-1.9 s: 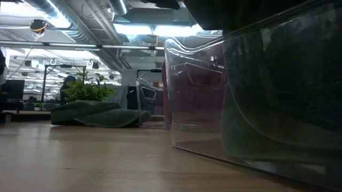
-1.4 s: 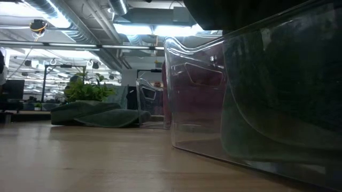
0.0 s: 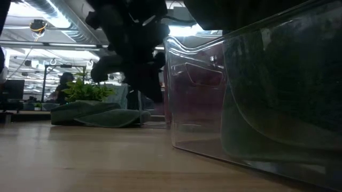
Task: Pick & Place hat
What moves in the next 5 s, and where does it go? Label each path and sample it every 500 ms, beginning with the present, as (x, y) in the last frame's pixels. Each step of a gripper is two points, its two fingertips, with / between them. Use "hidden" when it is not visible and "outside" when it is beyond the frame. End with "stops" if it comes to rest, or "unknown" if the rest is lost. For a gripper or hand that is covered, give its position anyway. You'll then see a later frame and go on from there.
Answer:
clear plastic bin for maroon caps: (181, 105) (190, 104) (200, 103) (211, 103) (215, 105) stops
stack of maroon caps: (193, 90) (200, 91) (207, 92) (213, 93) stops
robot's left gripper: (160, 101)/(160, 101) (178, 101)/(178, 101) (197, 93)/(197, 93) (204, 92)/(204, 92) (199, 83)/(199, 83) (185, 51)/(185, 51) (144, 55)/(144, 55) (111, 68)/(111, 68) (111, 91)/(111, 91) (108, 103)/(108, 103) (104, 111)/(104, 111)

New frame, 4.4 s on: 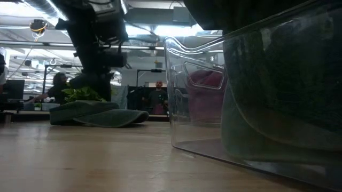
green baseball cap: (98, 114) (94, 114) (72, 115) (38, 117) (13, 118) (5, 119) (14, 119) (26, 119) (29, 120) (53, 124) (72, 124)
clear plastic bin for green caps: (265, 100) (265, 100) (265, 100) (265, 100) (265, 100) (265, 100) (265, 100) (265, 100) (265, 100) (267, 100) (279, 100)
stack of green caps: (291, 67) (291, 67) (291, 67) (291, 67) (291, 67) (291, 67) (291, 67) (291, 67) (291, 67) (294, 67) (305, 68)
robot's left gripper: (109, 99)/(109, 99) (105, 110)/(105, 110) (90, 114)/(90, 114) (54, 116)/(54, 116) outside outside (45, 83)/(45, 83) (58, 61)/(58, 61) outside (68, 112)/(68, 112) (101, 56)/(101, 56)

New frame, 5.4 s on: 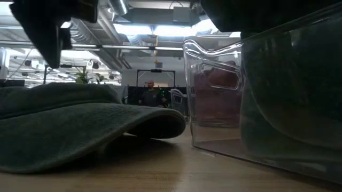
green baseball cap: (71, 124) (71, 124) (71, 124) (69, 124) (67, 124) (65, 123) (65, 121) (61, 112) (51, 72) (55, 52) (54, 48)
robot's left gripper: (58, 68)/(57, 66) (52, 92)/(54, 84) (57, 105)/(61, 100) (61, 121)/(65, 118) (58, 133)/(61, 133) (63, 129)/(63, 129) (56, 102)/(54, 101) (57, 64)/(55, 60) (73, 4)/outside outside outside
robot's right gripper: (278, 47)/(269, 56) (278, 47)/(269, 56) (278, 47)/(269, 56) (278, 47)/(269, 56) (278, 47)/(269, 56) (278, 47)/(269, 56) (278, 47)/(269, 56) (278, 48)/(269, 55) (278, 49)/(269, 54) (273, 32)/(270, 50) outside/(276, 7)

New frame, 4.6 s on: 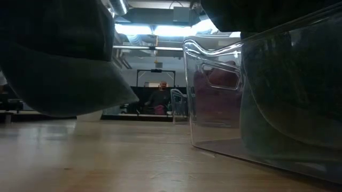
green baseball cap: (56, 48) (53, 48) (51, 48) (37, 42) (35, 39) (30, 37) (22, 37) (12, 33) (9, 33) stops
clear plastic bin for green caps: (279, 100) (279, 100) (279, 100) (279, 100) (279, 100) (245, 100) (189, 99) (157, 97) (151, 97) stops
stack of green caps: (305, 68) (305, 68) (305, 68) (306, 69) (313, 71) (273, 73) (204, 75) (167, 76) (161, 76) stops
robot's right gripper: (272, 34)/(270, 52) outside outside outside outside outside (313, 84)/(322, 97) (234, 39)/(236, 55) outside outside outside

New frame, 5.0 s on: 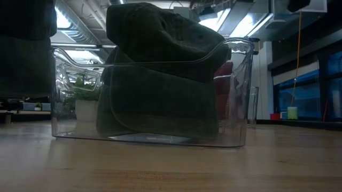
green baseball cap: (10, 34) (5, 26) (11, 11) (37, 1) (35, 1) (38, 1) hidden hidden hidden (128, 5) (149, 22)
stack of green caps: (161, 76) (161, 76) (161, 76) (161, 76) (161, 76) (161, 76) (161, 76) (161, 76) (161, 76) (161, 78) (161, 83)
robot's right gripper: outside outside outside (300, 14)/(282, 22) (299, 30)/(281, 35) stops

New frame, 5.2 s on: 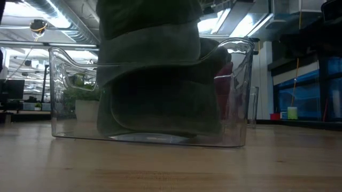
green baseball cap: (149, 26) (149, 45) (148, 53) (149, 57) (150, 58) (152, 58) (151, 58) (149, 59) stops
robot's left gripper: outside outside (154, 1)/outside (163, 27)/(156, 25) (170, 52)/(163, 51) (174, 49)/(167, 47) (175, 25)/(162, 21) outside outside outside (76, 1)/outside

